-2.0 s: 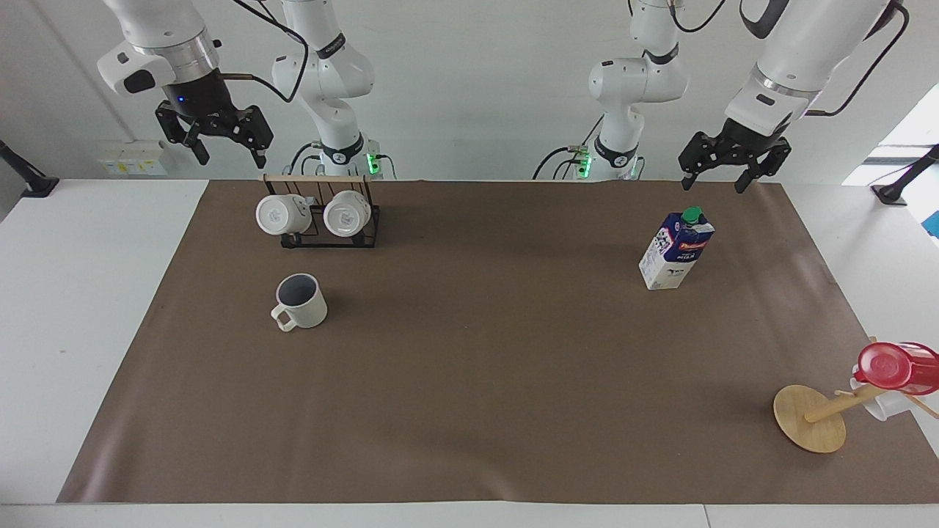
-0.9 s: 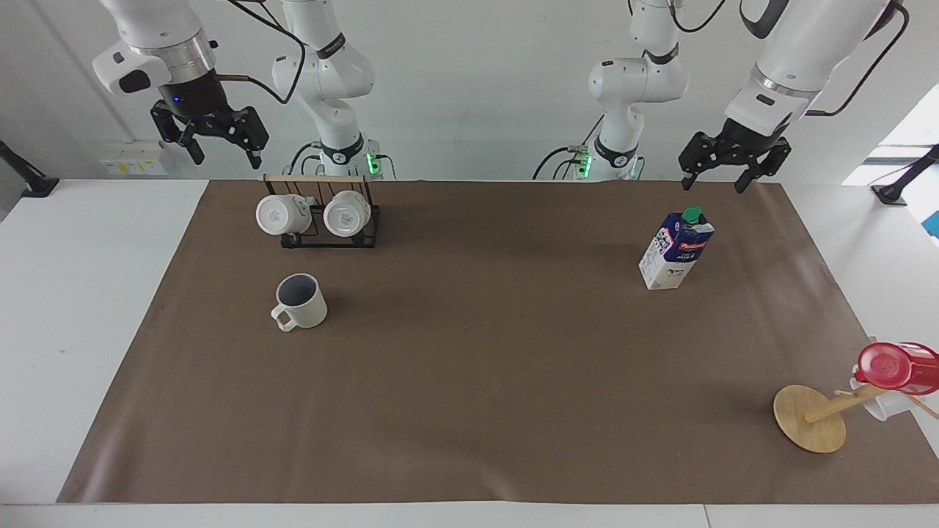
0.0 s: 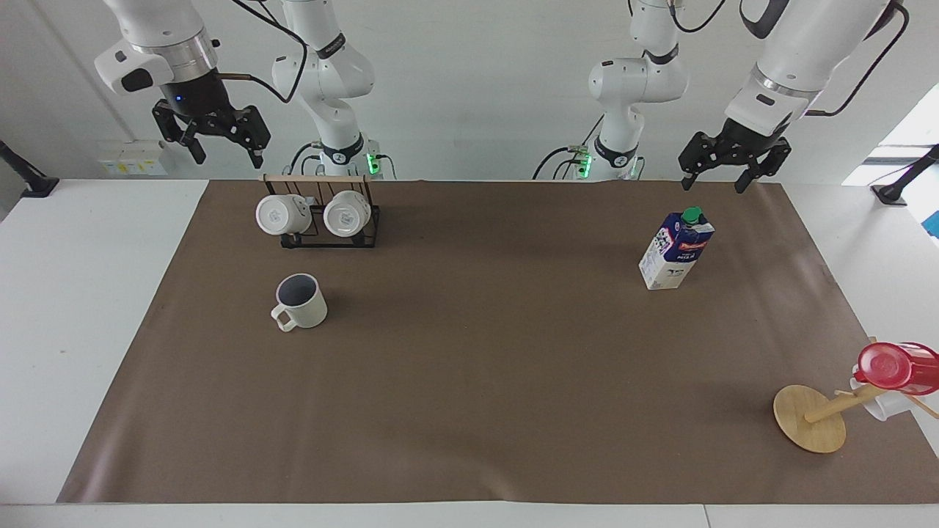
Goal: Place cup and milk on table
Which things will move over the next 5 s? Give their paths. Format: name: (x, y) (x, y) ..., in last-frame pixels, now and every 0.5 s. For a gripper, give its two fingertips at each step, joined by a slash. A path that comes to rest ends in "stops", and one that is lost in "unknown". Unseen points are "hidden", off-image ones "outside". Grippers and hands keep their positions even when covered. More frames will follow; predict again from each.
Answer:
robot's left gripper: (689, 187)/(738, 189) (689, 187)/(738, 189) (689, 187)/(738, 189) (689, 187)/(738, 189) (690, 187)/(739, 189) (708, 188)/(757, 188) stops
robot's right gripper: (203, 160)/(256, 165) (203, 163)/(257, 167) (211, 183)/(264, 187) (249, 229)/(298, 232) (279, 273)/(325, 275) (291, 287)/(333, 289) (297, 295)/(338, 297) (300, 296)/(335, 298) (317, 300)/(320, 300) (318, 300)/(320, 300) (319, 289)/(321, 289)

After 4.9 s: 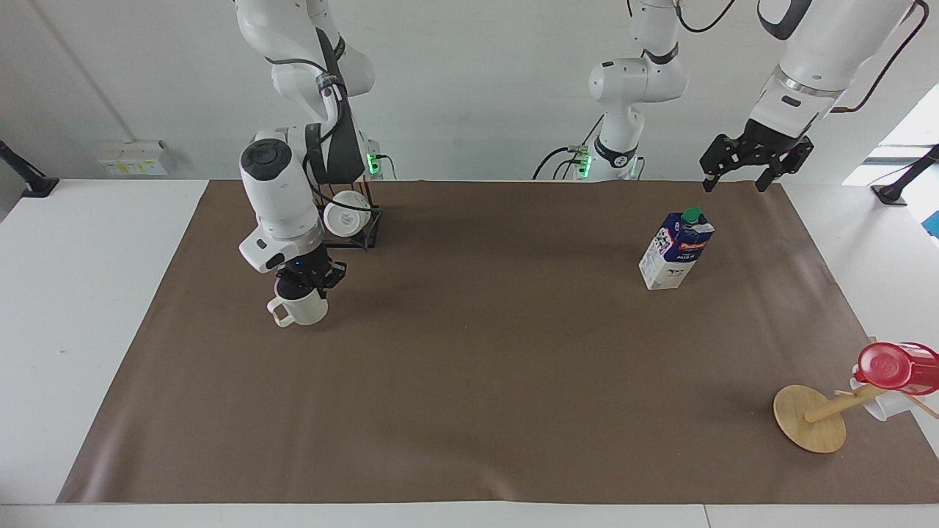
white mug with dark interior: (299, 299) (303, 284) (374, 277) (423, 278) (455, 281) stops
robot's left gripper: (710, 188)/(760, 188) (710, 188)/(760, 188) (711, 188)/(760, 188) (711, 188)/(760, 188) (711, 188)/(760, 187) (699, 190)/(746, 189) (684, 207)/(730, 207) (675, 212)/(719, 211) (672, 218)/(714, 217) (670, 224)/(712, 224) (668, 231)/(710, 231)
robot's right gripper: (320, 296)/(322, 296) (327, 277)/(329, 277) (396, 271)/(398, 271) (455, 274)/(457, 274) (481, 279)/(483, 279) (482, 281)/(484, 281) (478, 282)/(480, 282) (477, 282)/(479, 282) (463, 281)/(495, 279) (454, 274)/(497, 272) (413, 262)/(458, 263)

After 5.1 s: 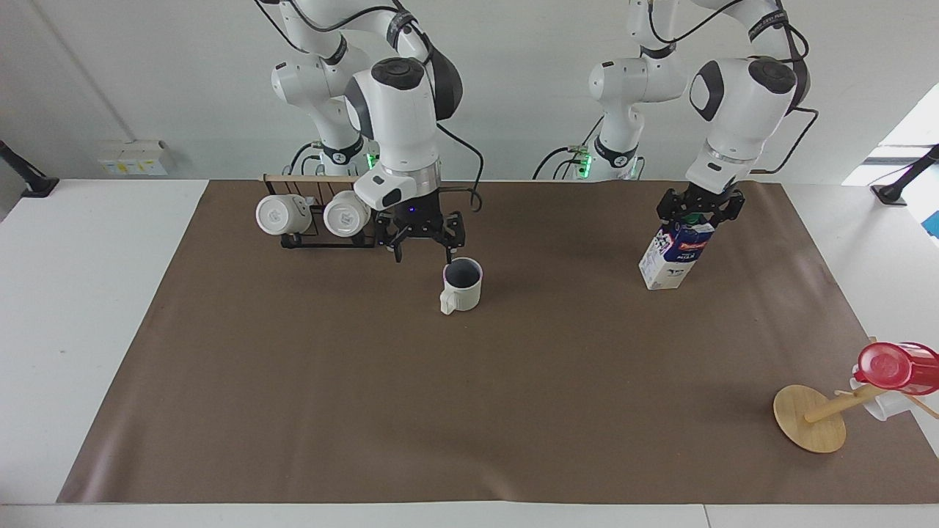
blue and white milk carton: (675, 249) (675, 249) (661, 246) (626, 240) (576, 248) (544, 260) (539, 267) stops
robot's left gripper: (668, 232)/(709, 232) (676, 235)/(698, 235) (680, 229)/(699, 229) (629, 218)/(648, 217) (567, 224)/(587, 224) (544, 246)/(563, 245) (537, 252)/(556, 251) (535, 258)/(553, 256) (528, 258)/(558, 256) (529, 241)/(573, 237) (588, 215)/(638, 211)
robot's right gripper: (399, 260)/(445, 262) (320, 242)/(368, 248) (265, 209)/(314, 215) (234, 178)/(285, 183) (215, 162)/(269, 168) (205, 163)/(258, 169) stops

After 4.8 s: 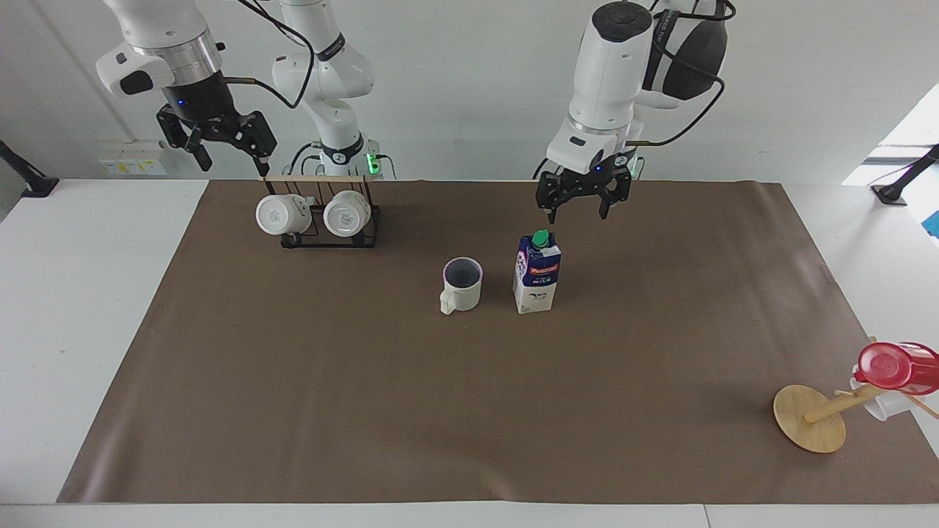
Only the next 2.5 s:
robot's left gripper: (552, 222)/(599, 218) (647, 210)/(698, 207) (703, 199)/(755, 195) (715, 195)/(767, 193) (712, 188)/(765, 187) (712, 188)/(764, 187)

